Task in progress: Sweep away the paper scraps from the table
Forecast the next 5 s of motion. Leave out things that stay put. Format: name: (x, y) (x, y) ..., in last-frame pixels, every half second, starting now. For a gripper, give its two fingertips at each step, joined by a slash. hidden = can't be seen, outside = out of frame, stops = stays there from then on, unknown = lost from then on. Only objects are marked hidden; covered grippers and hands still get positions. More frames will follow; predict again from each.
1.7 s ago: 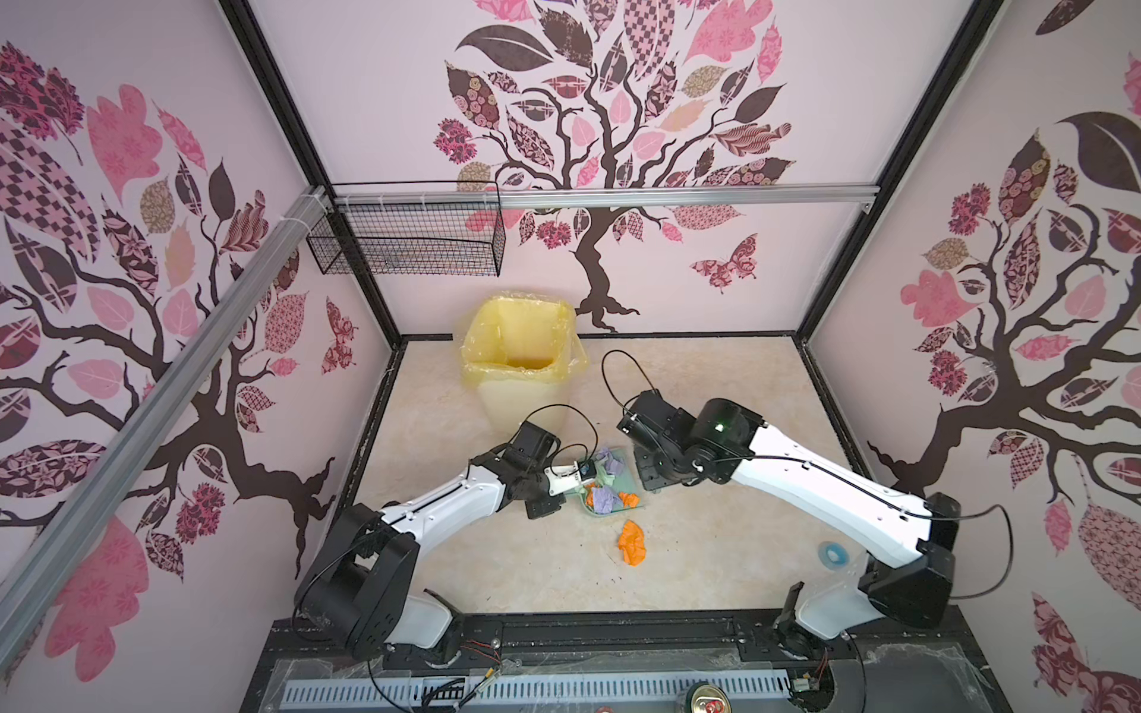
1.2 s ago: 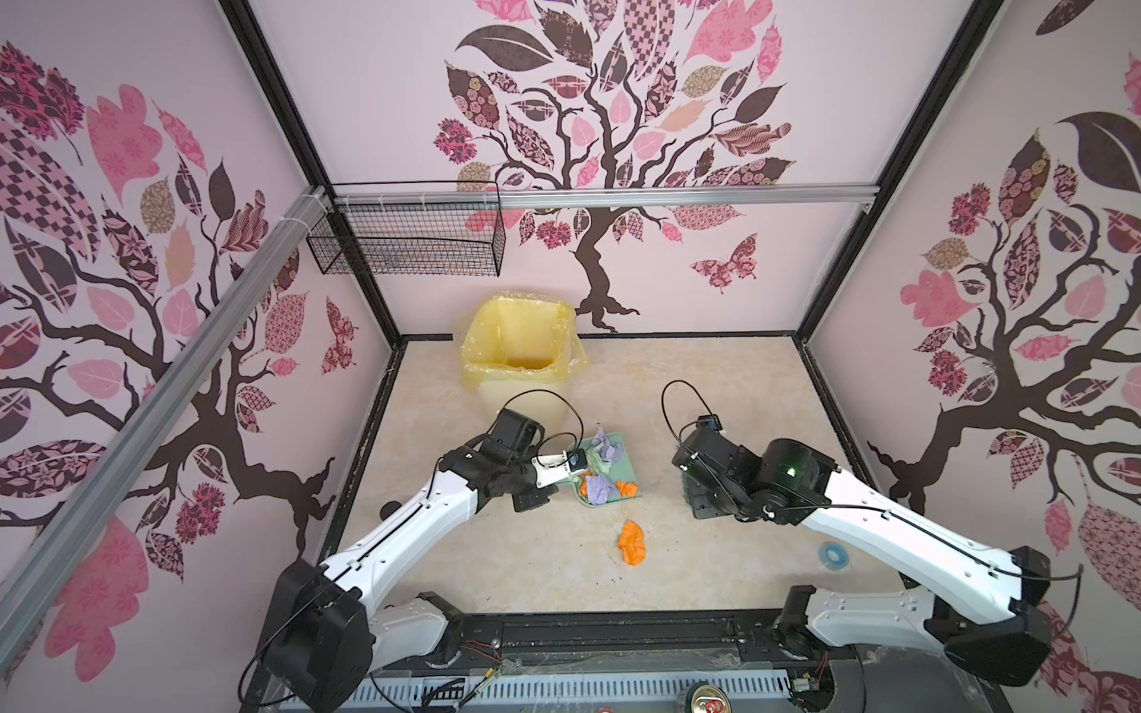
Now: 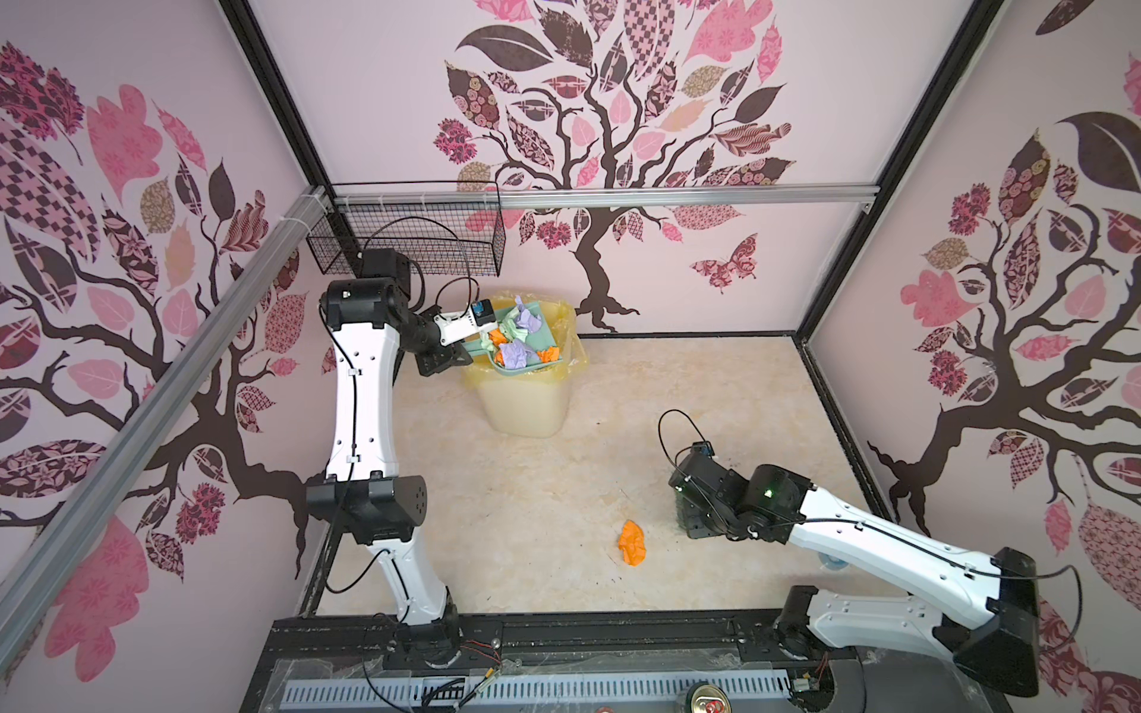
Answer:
green dustpan: (513, 337) (496, 326) (489, 304) (486, 288) (483, 278) (517, 437) (543, 534) (556, 546) (565, 540) (572, 537) (580, 522)
green hand brush: (688, 508) (684, 505) (683, 506) (684, 507) (685, 508) (698, 506) (704, 513) (680, 527) (641, 535) (610, 529) (636, 506)
large orange paper scrap: (631, 542) (631, 542) (631, 542) (631, 542) (631, 542) (631, 542) (631, 542) (628, 542) (610, 545) (585, 549) (590, 533)
small orange paper scrap: (549, 353) (529, 345) (527, 342) hidden hidden hidden hidden hidden hidden hidden hidden
robot's left gripper: (460, 349)/(464, 360) (437, 319)/(441, 331) (442, 306)/(443, 319) (439, 298)/(439, 310) (422, 283)/(427, 298) (464, 456)/(467, 470) (496, 535)/(496, 549) (512, 539)/(511, 552) (521, 534)/(520, 547) (525, 532)/(525, 545) (534, 527)/(534, 540)
robot's right gripper: (695, 513)/(699, 512) (691, 511)/(694, 510) (688, 511)/(692, 511) (688, 513)/(692, 513) (691, 514)/(695, 513) (701, 501)/(705, 501) (708, 512)/(712, 511) (680, 521)/(683, 520) (639, 532)/(642, 530) (613, 531)/(617, 530) (645, 508)/(649, 507)

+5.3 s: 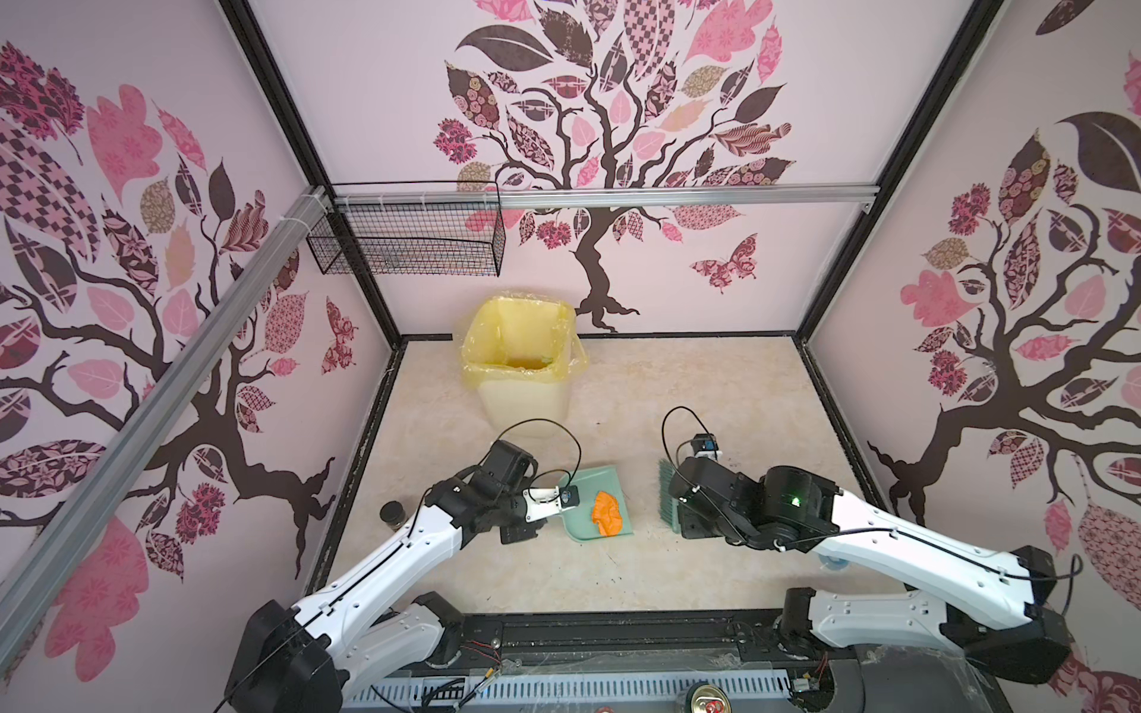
green dustpan: (588, 504) (560, 414) (524, 345) (494, 311) (481, 302) (478, 285) (509, 351) (560, 465) (581, 496) stops
green hand brush: (674, 497) (692, 513) (694, 513) (690, 507) (686, 504) (686, 506) (695, 477) (707, 432) (699, 435) (691, 456) (689, 468)
large orange paper scrap: (606, 513) (575, 423) (534, 356) (500, 327) (497, 327) hidden hidden (519, 364) stops
robot's left gripper: (541, 507)/(543, 520) (513, 430)/(516, 443) (463, 340)/(469, 352) (439, 317)/(443, 329) (431, 307)/(430, 320) (426, 274)/(425, 286) (429, 296)/(436, 311) (513, 486)/(516, 499) (536, 505)/(539, 516) (538, 502)/(541, 513) (537, 493)/(543, 517)
robot's right gripper: (685, 508)/(689, 507) (706, 516)/(710, 516) (703, 516)/(707, 515) (703, 514)/(707, 514) (695, 513)/(699, 512) (696, 515)/(700, 515) (702, 499)/(706, 498) (712, 436)/(716, 435) (707, 454)/(709, 451) (693, 471)/(695, 467) (685, 501)/(699, 475)

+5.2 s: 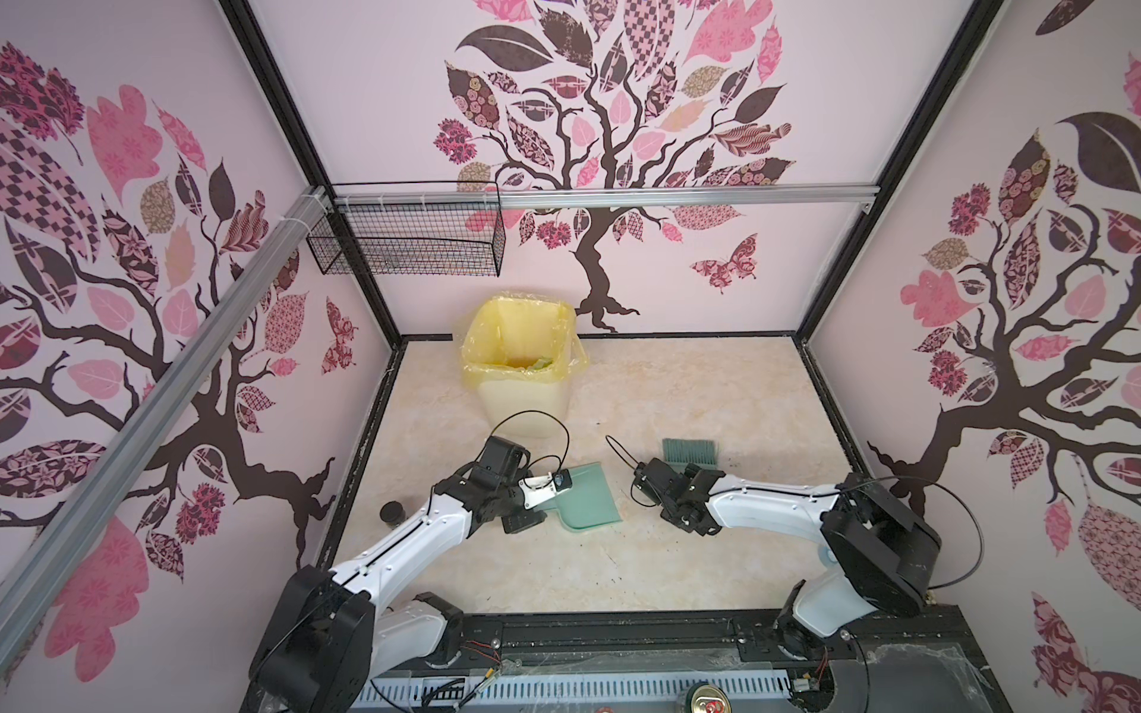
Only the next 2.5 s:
robot's left gripper: (536, 489)/(543, 516) (493, 429)/(514, 447) (465, 431)/(486, 434) (458, 428)/(479, 428) (446, 426)/(486, 425) (445, 426)/(486, 425)
robot's right gripper: (682, 506)/(698, 475) (678, 456)/(715, 430) (759, 456)/(804, 465) (755, 442)/(799, 451) (738, 428)/(781, 431) (734, 420)/(778, 426)

